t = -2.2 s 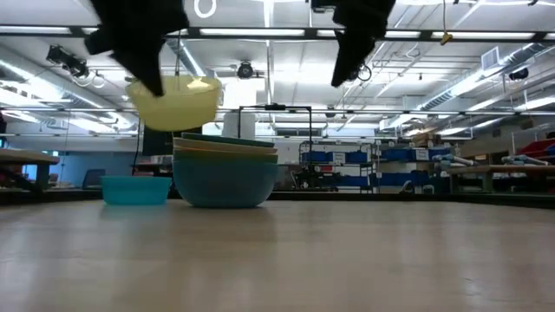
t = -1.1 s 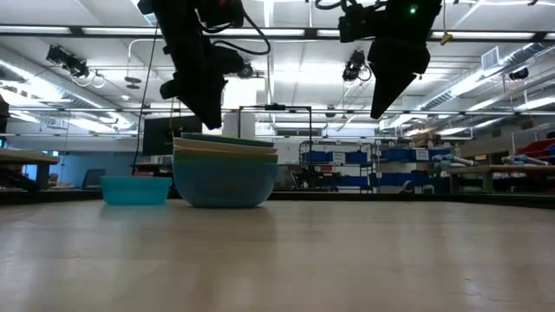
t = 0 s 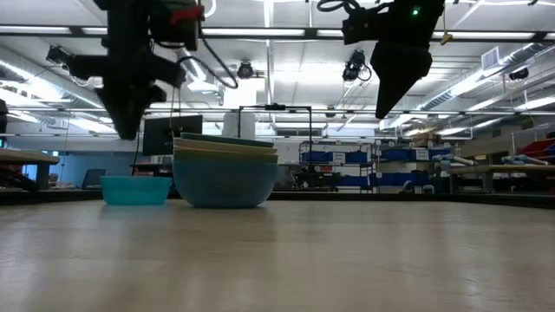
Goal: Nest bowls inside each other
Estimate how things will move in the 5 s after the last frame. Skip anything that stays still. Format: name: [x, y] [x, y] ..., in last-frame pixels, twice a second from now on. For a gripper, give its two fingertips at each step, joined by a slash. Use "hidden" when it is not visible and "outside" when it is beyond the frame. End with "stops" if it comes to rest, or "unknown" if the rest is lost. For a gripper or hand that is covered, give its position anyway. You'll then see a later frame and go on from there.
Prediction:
translucent turquoise bowl: [136, 190] [138, 190] [140, 190] [141, 190] [144, 190] [161, 141] [219, 107] [222, 131] [221, 130] [221, 127] [228, 125]
robot's left gripper: [133, 140]/[126, 139] [121, 178]/[115, 179] [138, 166]/[133, 167] [139, 178]/[135, 179] [137, 188]/[136, 188] [159, 140]/[159, 140] [220, 97]/[220, 97] [226, 129]/[226, 129] [224, 129]/[224, 129] [229, 118]/[230, 117] [236, 92]/[237, 90]
robot's right gripper: [380, 117]/[381, 113] [378, 117]/[380, 113] [371, 116]/[373, 112] [367, 116]/[369, 112] [365, 116]/[367, 112] [365, 116]/[367, 112] [377, 116]/[379, 112] [379, 96]/[382, 94] [379, 89]/[383, 87] stops

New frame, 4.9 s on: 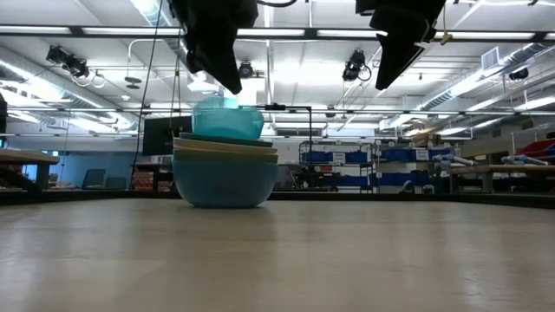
translucent turquoise bowl: [228, 120] [227, 145] stops
robot's left gripper: [239, 91]/[240, 89] [242, 69]/[242, 66] outside outside outside outside outside [137, 15]/[134, 11] [143, 61]/[141, 57] [143, 79]/[141, 76] [143, 78]/[141, 75]
robot's right gripper: [379, 89]/[383, 87] [372, 86]/[374, 85] outside outside outside outside outside outside [451, 47]/[439, 57] [447, 75]/[436, 84] [447, 76]/[436, 84]

